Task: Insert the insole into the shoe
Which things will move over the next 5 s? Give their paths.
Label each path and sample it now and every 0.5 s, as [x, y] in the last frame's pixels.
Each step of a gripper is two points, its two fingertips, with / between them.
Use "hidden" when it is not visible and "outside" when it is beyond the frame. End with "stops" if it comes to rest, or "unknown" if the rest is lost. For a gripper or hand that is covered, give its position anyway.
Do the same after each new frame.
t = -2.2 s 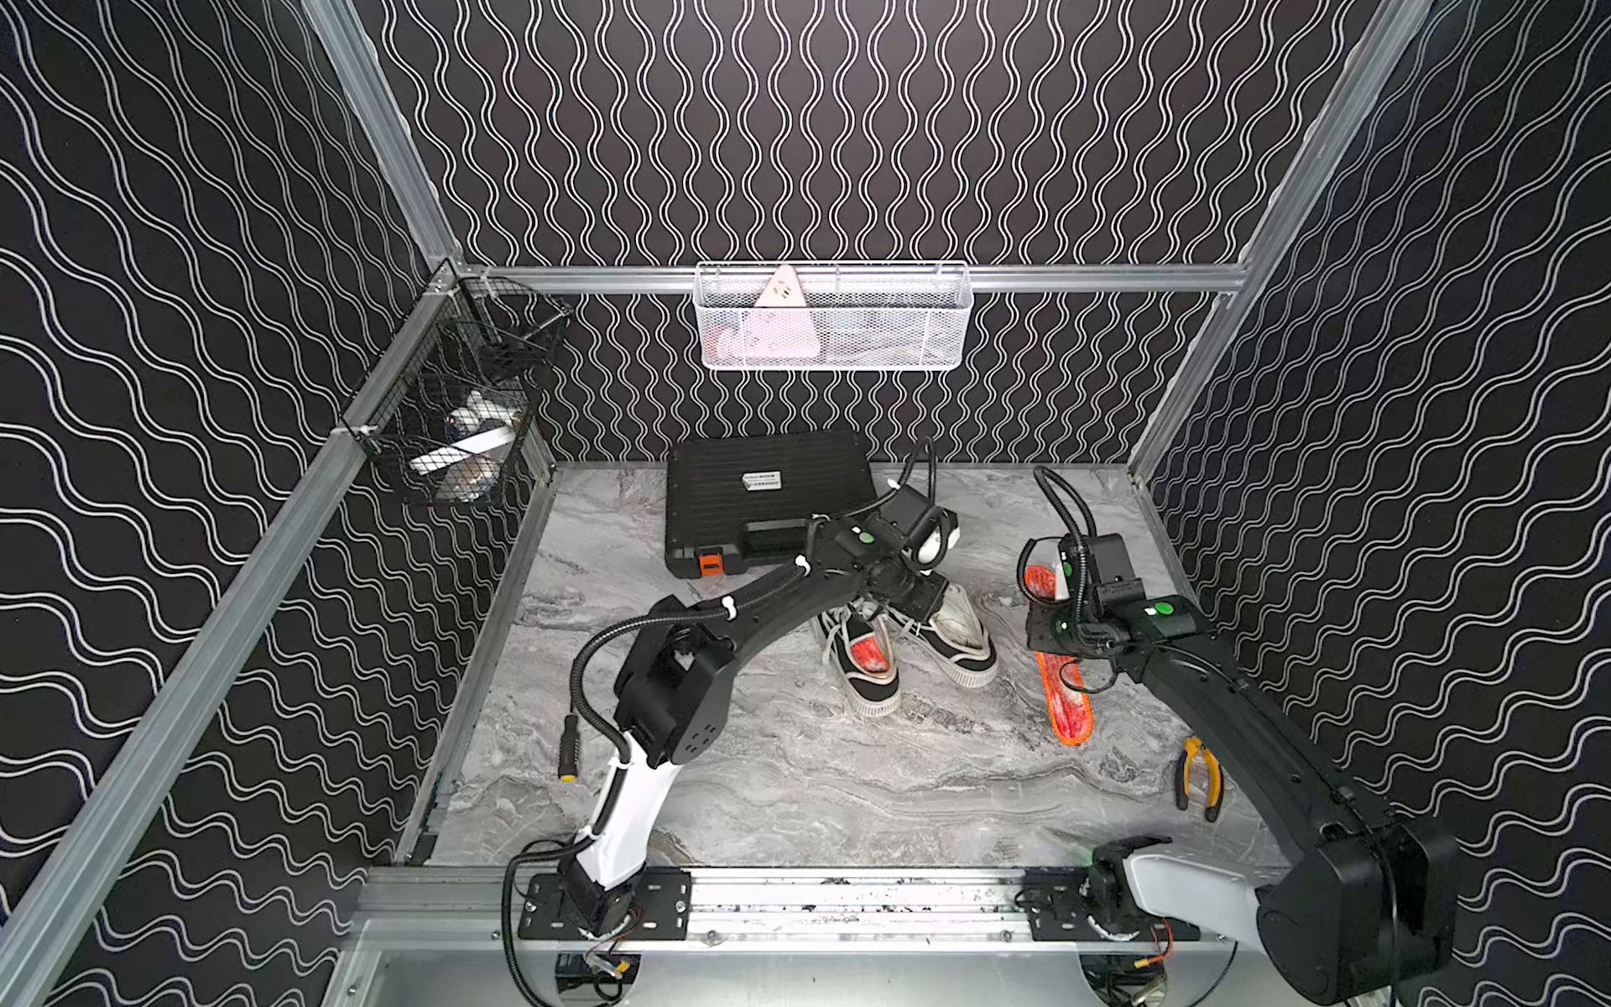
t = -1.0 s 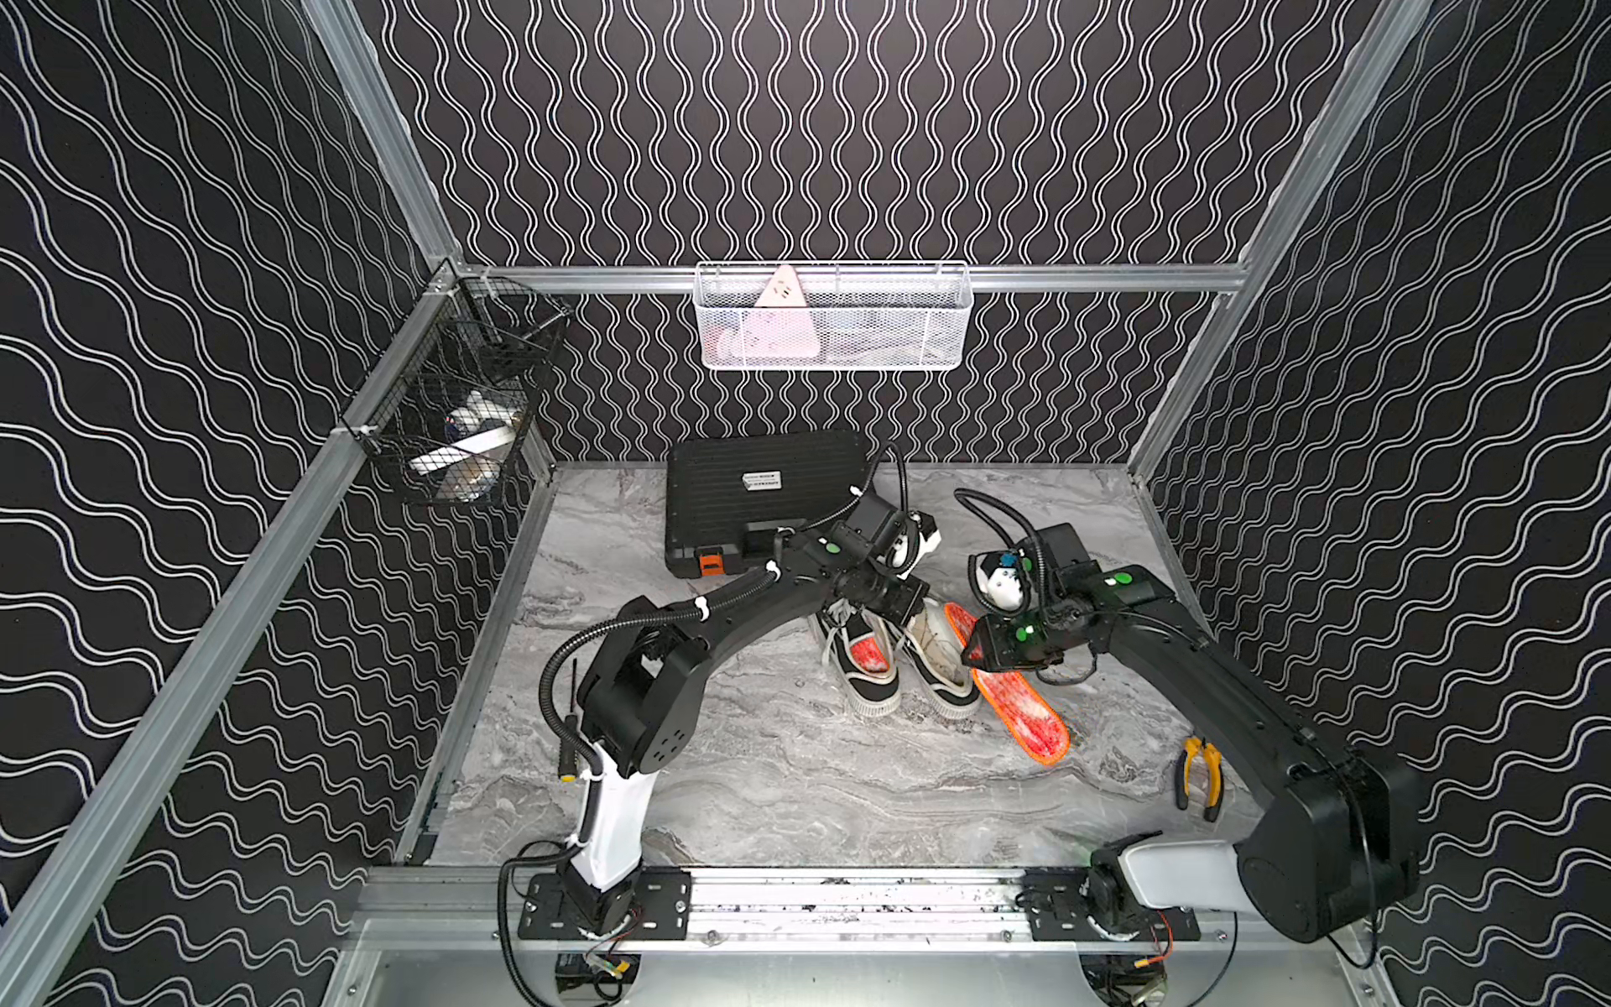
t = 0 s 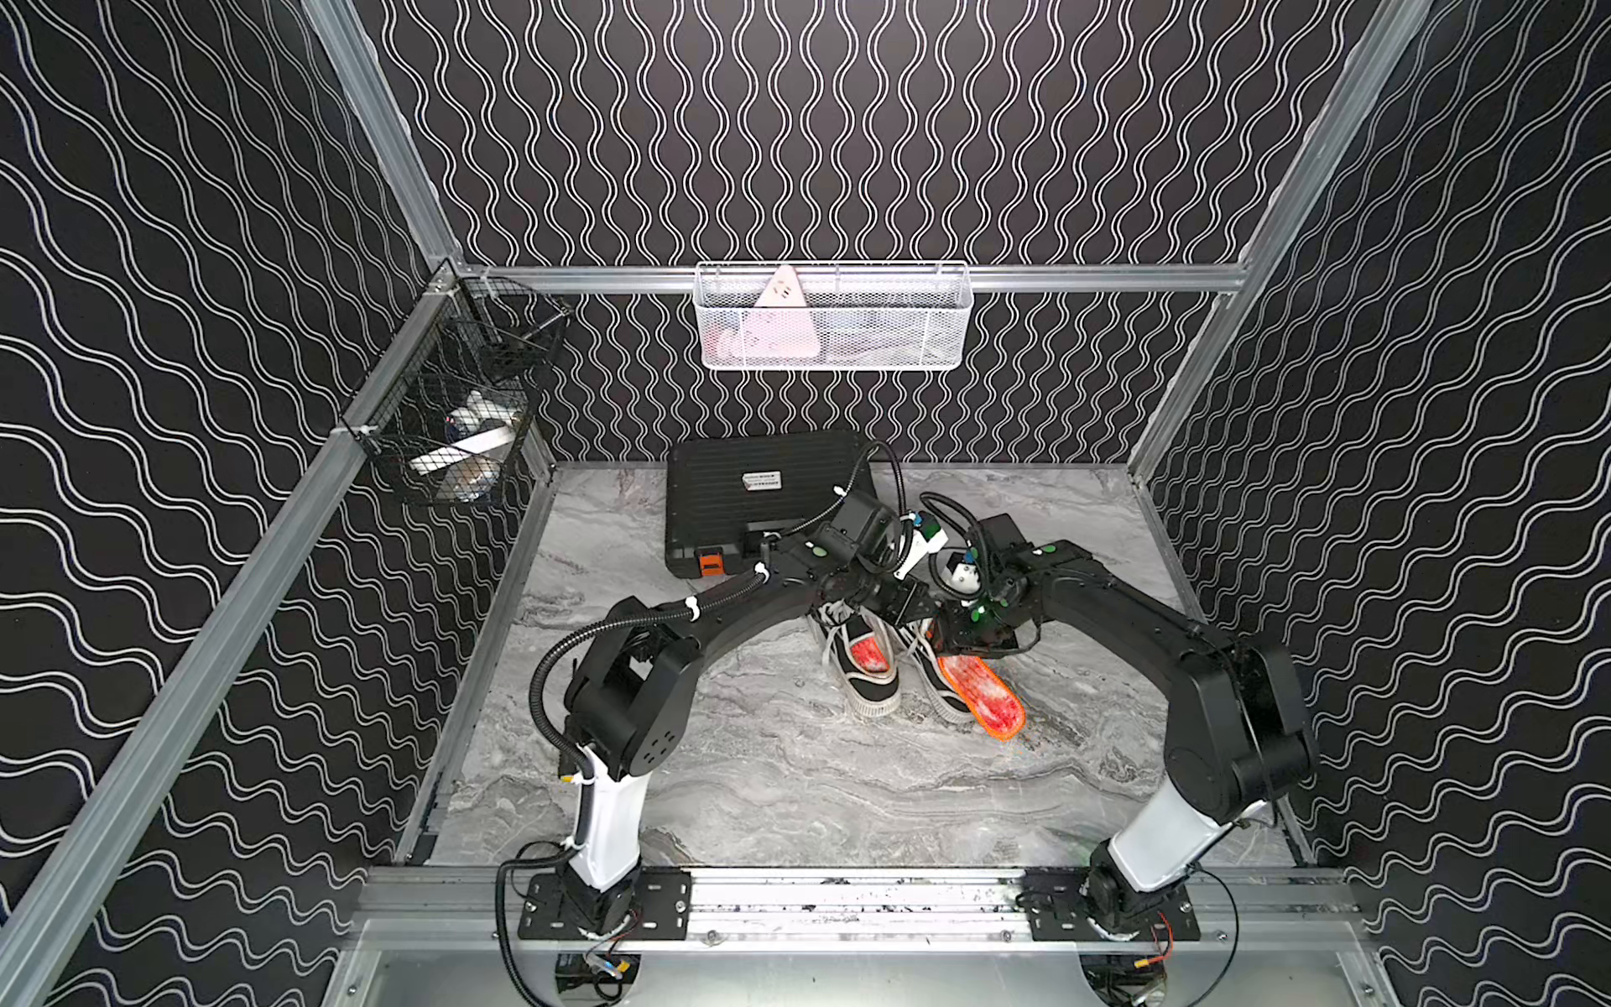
orange insole: [972, 682] [959, 670] [962, 670] [955, 668] [961, 662] [964, 662] [959, 655] [957, 648] stops
robot's right gripper: [930, 652]/[954, 654] [921, 613]/[961, 618] [958, 647]/[990, 652] [962, 676]/[972, 679] [969, 660]/[972, 661] [974, 665]/[980, 666] [965, 650]/[969, 651] [953, 625]/[955, 625] [973, 597]/[1000, 603] [986, 663]/[999, 668] [976, 644]/[979, 646]

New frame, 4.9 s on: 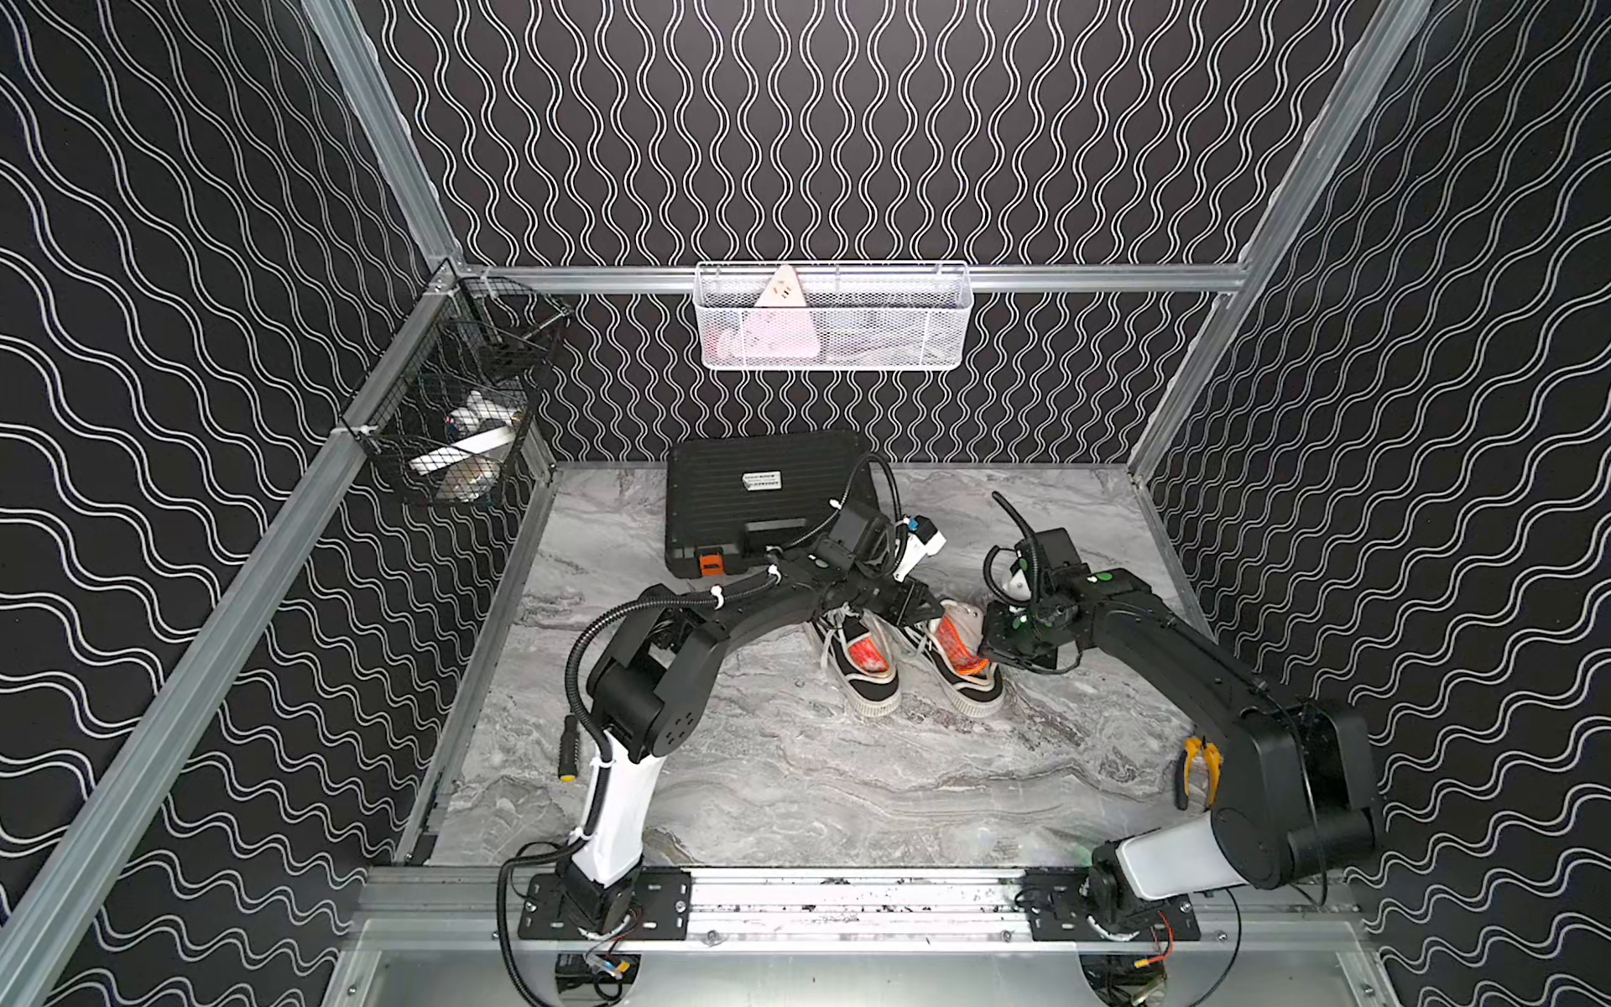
robot's right gripper: [978, 652]/[983, 653] [972, 646]/[974, 646] [957, 659]/[959, 659] [978, 665]/[1008, 666] [989, 629]/[1032, 634] [993, 632]/[1032, 637] [1006, 639]/[1021, 640] [999, 627]/[1038, 631] [1003, 646]/[1022, 648] [971, 635]/[1010, 643] [968, 626]/[981, 626]

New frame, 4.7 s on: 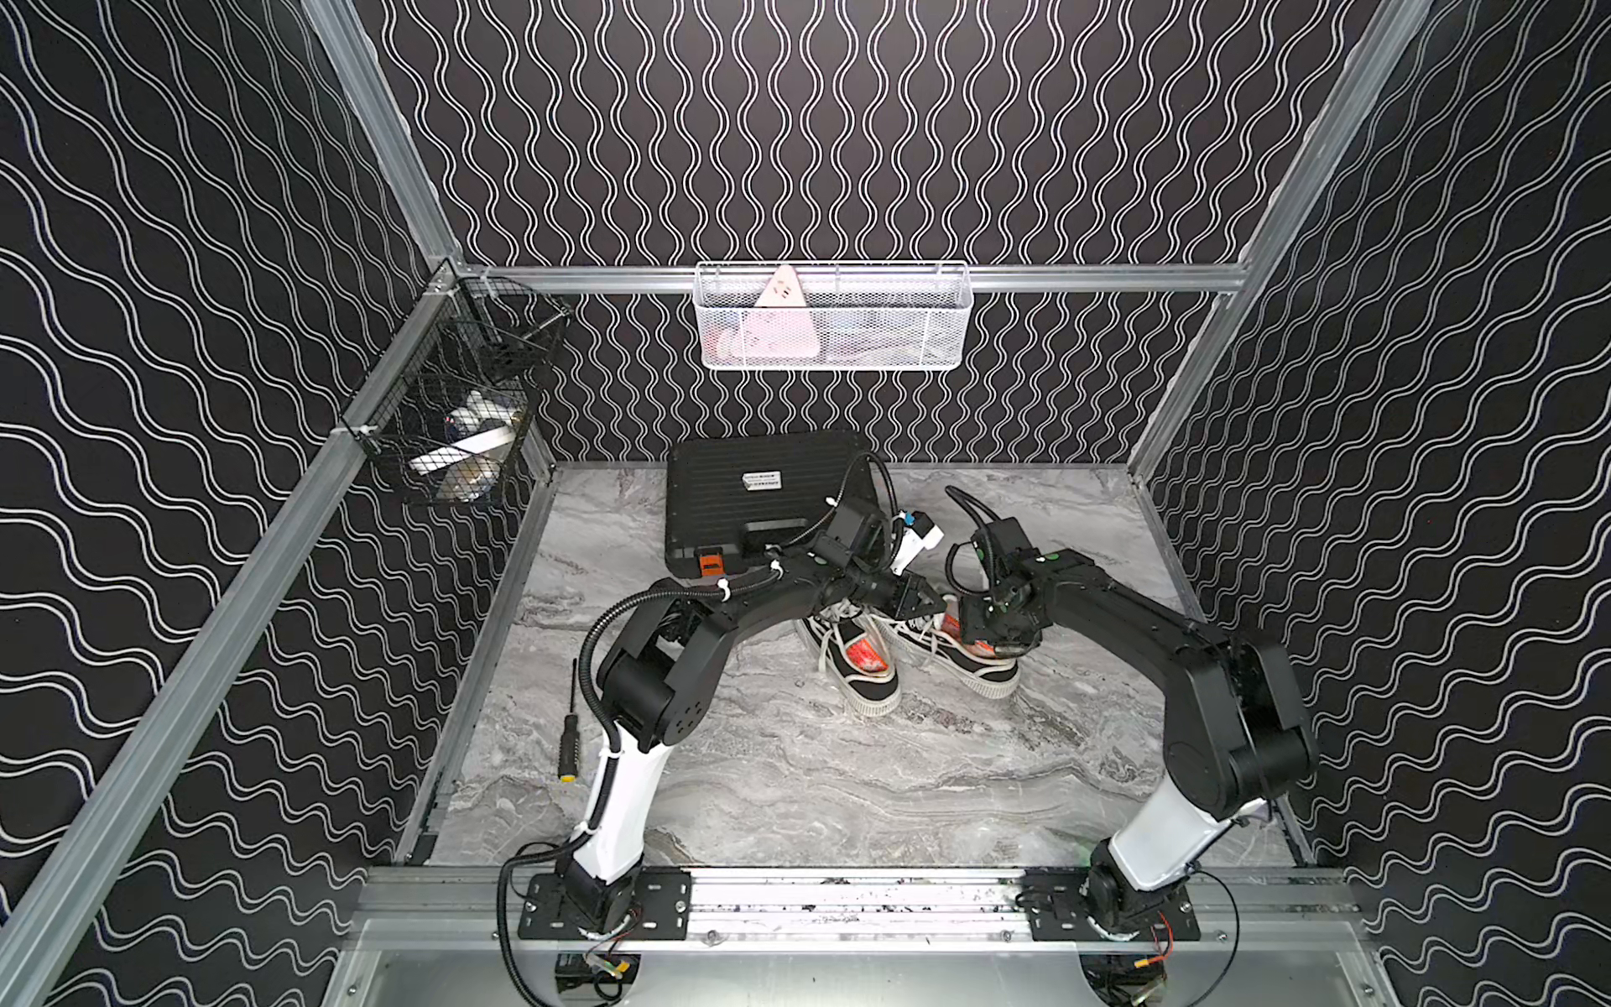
orange insole: [959, 637] [951, 637] [943, 628] [919, 614] [919, 614] [921, 614] [935, 632] [929, 645] stops
black and white sneaker: [959, 644] [951, 644] [941, 635] [916, 622] [916, 622] [919, 622] [933, 640] [928, 653] stops
robot's left gripper: [945, 607]/[945, 607] [942, 603]/[943, 603] [909, 559]/[922, 562] [819, 617]/[839, 617] [827, 653]/[849, 651] [839, 657]/[857, 655] [842, 669]/[843, 669] [852, 659]/[853, 659] [851, 653]/[852, 654] [850, 648]/[851, 648] [849, 638]/[850, 638]
robot's right gripper: [964, 634]/[1002, 636] [976, 636]/[982, 637] [961, 629]/[968, 632] [939, 612]/[946, 614] [944, 614]/[952, 617] [943, 621]/[952, 624] [962, 646]/[969, 648] [942, 662]/[948, 663] [955, 646]/[970, 647] [952, 640]/[964, 641] [928, 631]/[942, 631]

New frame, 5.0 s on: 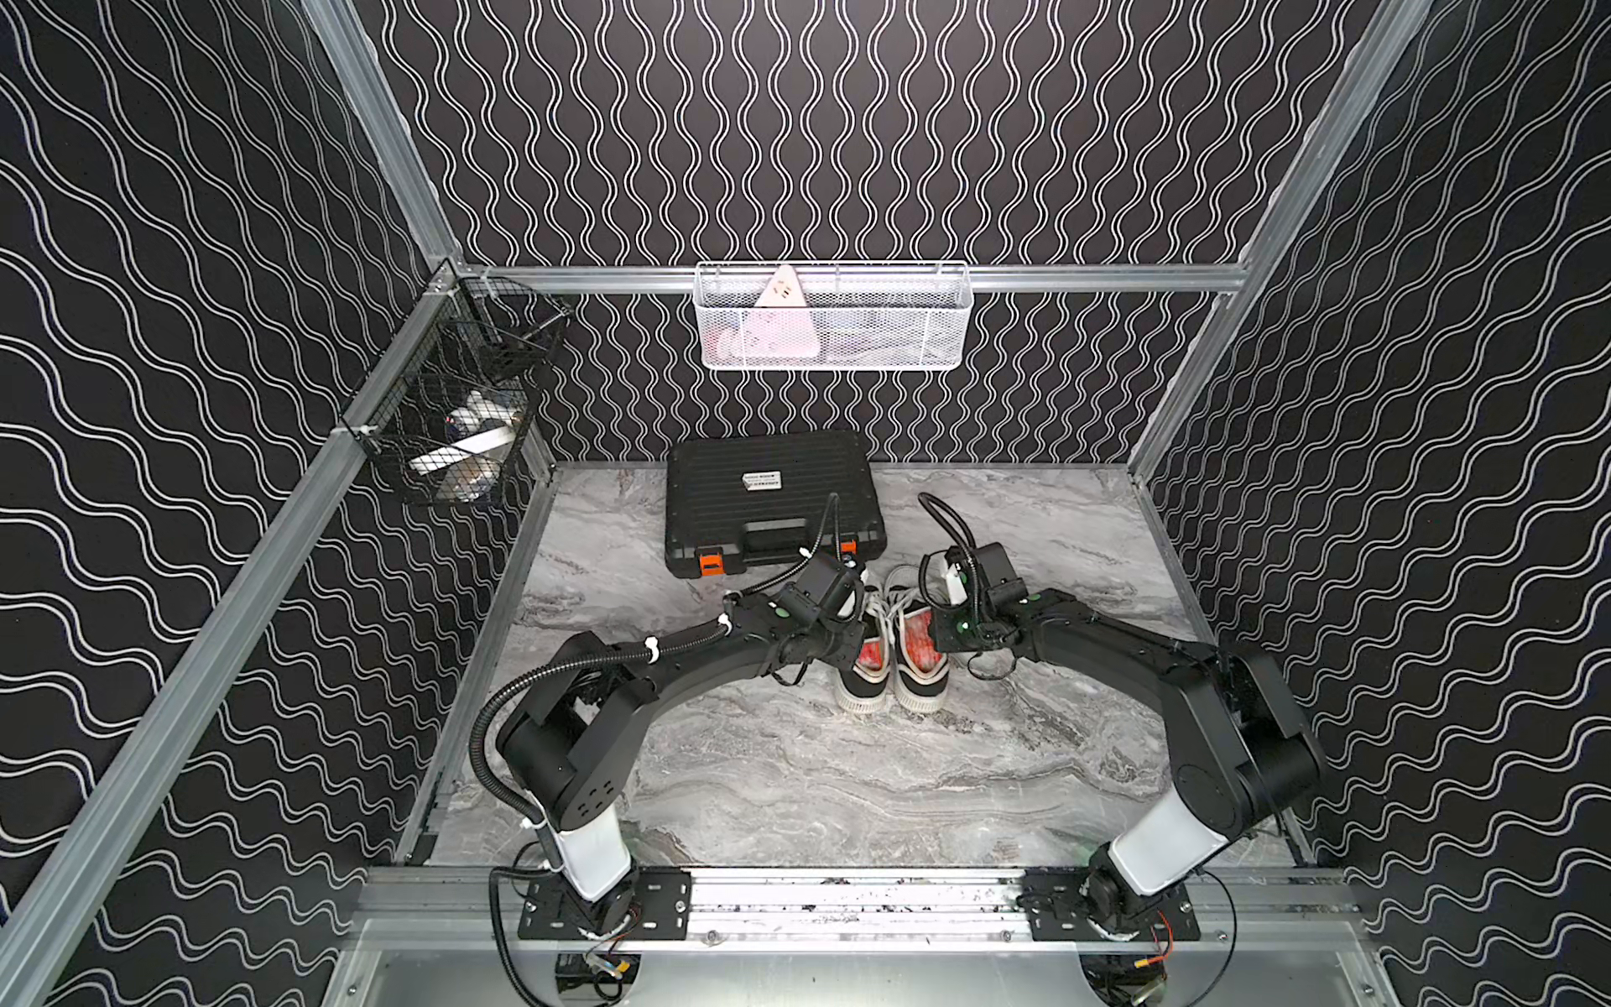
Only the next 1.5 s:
robot's left gripper: [849, 638]/[850, 638] [815, 594]/[871, 610] [619, 609]/[681, 607] [641, 606]/[696, 608]
robot's right gripper: [928, 631]/[942, 631] [942, 596]/[998, 601] [1026, 566]/[1085, 589] [1060, 591]/[1121, 613]

